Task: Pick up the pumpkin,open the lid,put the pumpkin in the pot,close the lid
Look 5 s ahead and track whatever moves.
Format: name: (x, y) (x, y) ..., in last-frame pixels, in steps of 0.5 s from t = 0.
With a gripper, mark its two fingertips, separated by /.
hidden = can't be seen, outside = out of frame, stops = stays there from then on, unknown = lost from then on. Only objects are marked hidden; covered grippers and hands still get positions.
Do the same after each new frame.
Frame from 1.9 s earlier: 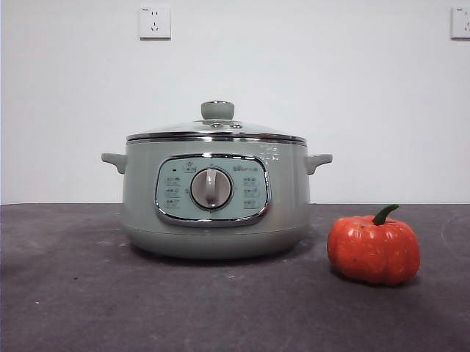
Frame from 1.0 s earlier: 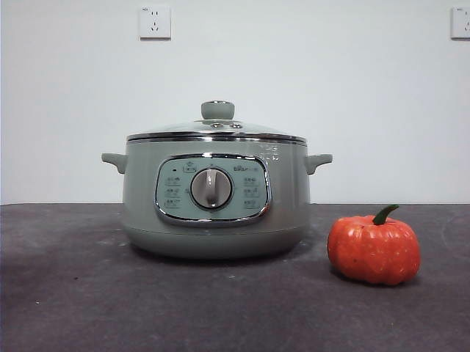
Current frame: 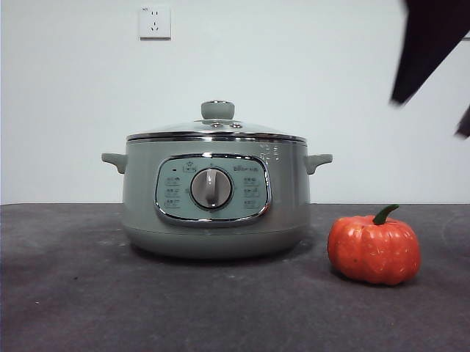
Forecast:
orange pumpkin with green stem: (374, 248) (374, 248) (381, 240) (412, 62) (442, 4) (450, 1) (450, 1) (442, 3) (376, 37) (279, 118) hidden
glass pot lid with green knob: (217, 126) (217, 126) (217, 126) (217, 126) (217, 126) (217, 126) (217, 126) (214, 118) (199, 80) hidden hidden
left black gripper: outside outside outside (98, 8)/(132, 0) (167, 62)/(207, 42) (195, 110)/(238, 95) (205, 117)/(231, 109) (203, 107)/(228, 99) (187, 59)/(213, 51) outside outside
right black gripper: (397, 102)/(460, 134) (342, 225)/(410, 223) (344, 246)/(411, 236) outside outside outside outside outside (346, 30)/(409, 44) (247, 120)/(307, 124) (203, 175)/(259, 174)

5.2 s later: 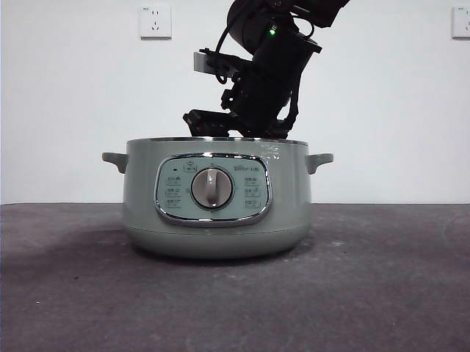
glass pot lid with green knob: hidden hidden (175, 51) (202, 96) (213, 123) stops
left black gripper: outside outside (185, 56)/(212, 49) (192, 77)/(218, 70) (202, 111)/(228, 103) (204, 111)/(229, 105) (206, 113)/(233, 106) (203, 114)/(234, 108) (196, 105)/(236, 96) outside outside
right black gripper: (206, 185)/(259, 185) (253, 26)/(311, 32) outside outside outside outside outside outside outside outside outside

